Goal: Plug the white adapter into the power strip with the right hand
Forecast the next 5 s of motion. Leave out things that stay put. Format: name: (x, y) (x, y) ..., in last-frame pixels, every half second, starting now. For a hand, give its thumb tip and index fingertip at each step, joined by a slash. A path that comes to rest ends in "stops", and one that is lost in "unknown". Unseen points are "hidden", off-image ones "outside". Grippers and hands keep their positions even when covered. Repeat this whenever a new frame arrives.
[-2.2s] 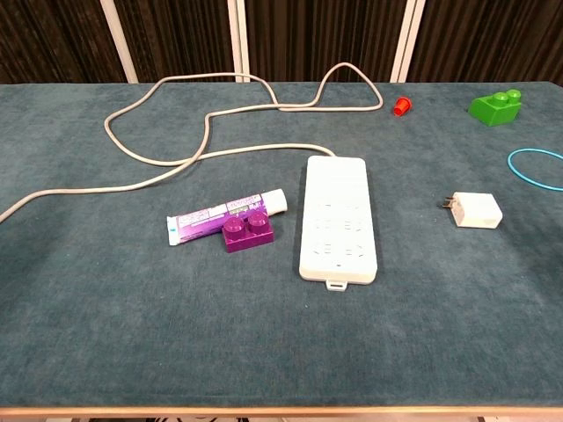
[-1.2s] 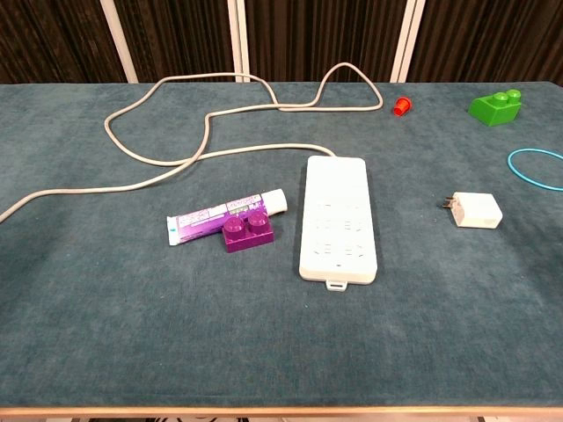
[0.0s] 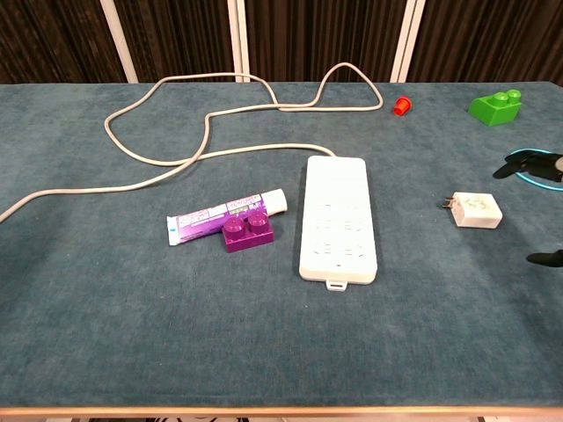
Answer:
white adapter: (475, 210) (475, 210) (475, 210) (475, 211) (475, 211) (477, 212) (481, 215) (486, 220) stops
right robot hand: (529, 258)/(494, 176) (509, 267)/(478, 196) (508, 269)/(478, 202) (508, 273)/(477, 205) (512, 280)/(478, 209) (513, 285)/(478, 218) (519, 280)/(486, 237) (534, 270)/(502, 258) (535, 269)/(503, 258) (553, 235)/(516, 188) (561, 226)/(531, 166)

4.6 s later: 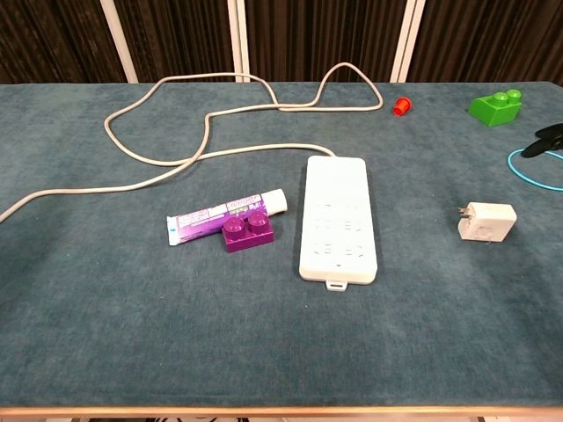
white adapter: (486, 222) (486, 222) (486, 222) (486, 222) (485, 221) (475, 219) (465, 217) (460, 216) stops
right robot hand: (561, 220)/(523, 155) (561, 229)/(534, 170) (561, 248)/(526, 195) (557, 248)/(518, 209) (548, 245)/(511, 219) (535, 240)/(498, 215) (523, 233)/(485, 209) (512, 229)/(475, 207) (511, 213)/(477, 149) (483, 203)/(462, 124) (463, 207)/(451, 145)

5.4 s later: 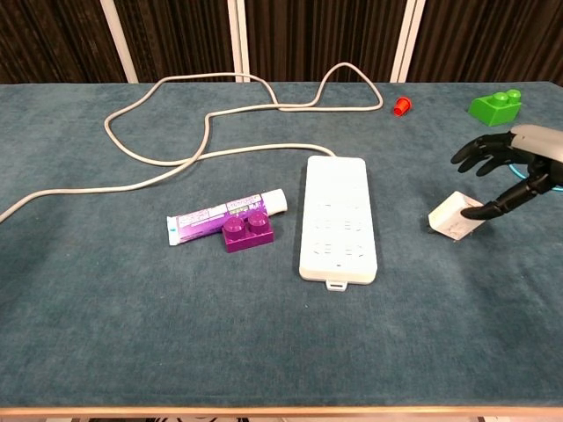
white adapter: (458, 216) (458, 216) (458, 216) (458, 216) (454, 212) (442, 190) (426, 161) (413, 142) (401, 137) (384, 141) (381, 149)
right robot hand: (463, 213)/(453, 161) (465, 219)/(456, 181) (463, 220)/(456, 191) (460, 222)/(457, 193) (455, 219)/(454, 190) (444, 197)/(440, 167) (430, 166)/(421, 138) (415, 146)/(408, 121) (402, 140)/(401, 116) (384, 144)/(385, 119) (380, 153)/(381, 127)

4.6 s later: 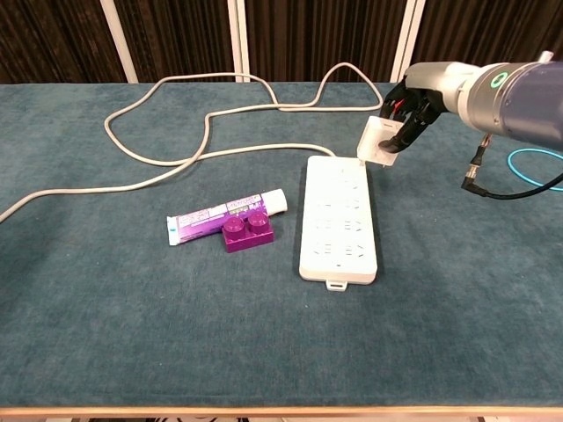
white adapter: (381, 142) (381, 150) (373, 153) (368, 156) (366, 160) (364, 164) (362, 165) (360, 167) (354, 170) stops
right robot hand: (381, 145)/(382, 120) (380, 155)/(381, 129) (372, 157)/(373, 132) (368, 161)/(368, 136) (366, 165)/(366, 140) (365, 168)/(364, 144) (362, 170)/(361, 146) (358, 171)/(357, 148) (352, 175)/(350, 151) stops

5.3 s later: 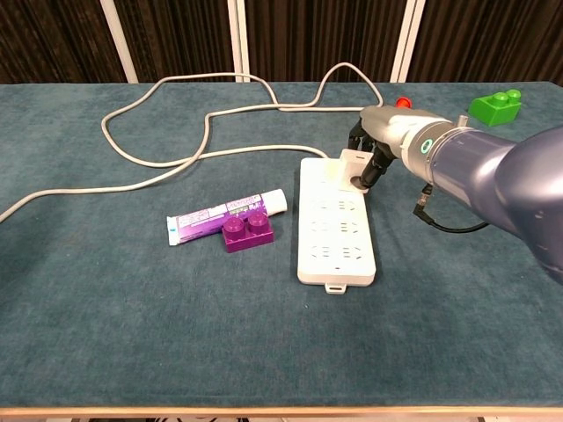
right robot hand: (353, 181)/(350, 152) (351, 182)/(348, 153) (349, 206)/(338, 141) (369, 181)/(358, 110) (383, 192)/(363, 127) (375, 202)/(356, 145) (373, 211)/(356, 161) (367, 209)/(351, 160) (357, 208)/(341, 161) (360, 208)/(344, 162) (364, 193)/(349, 143)

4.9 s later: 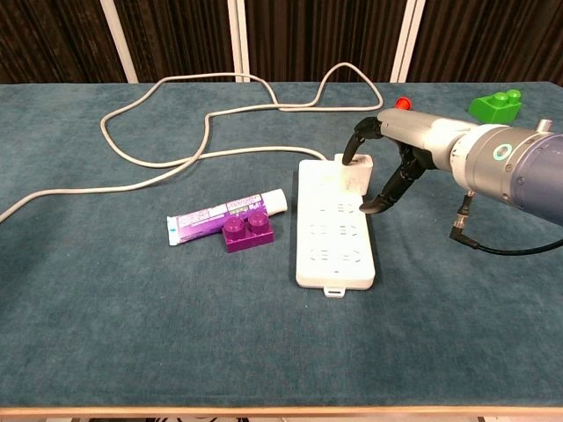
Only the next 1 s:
right robot hand: (362, 208)/(345, 163) (375, 134)/(368, 64) (540, 149)/(523, 37)

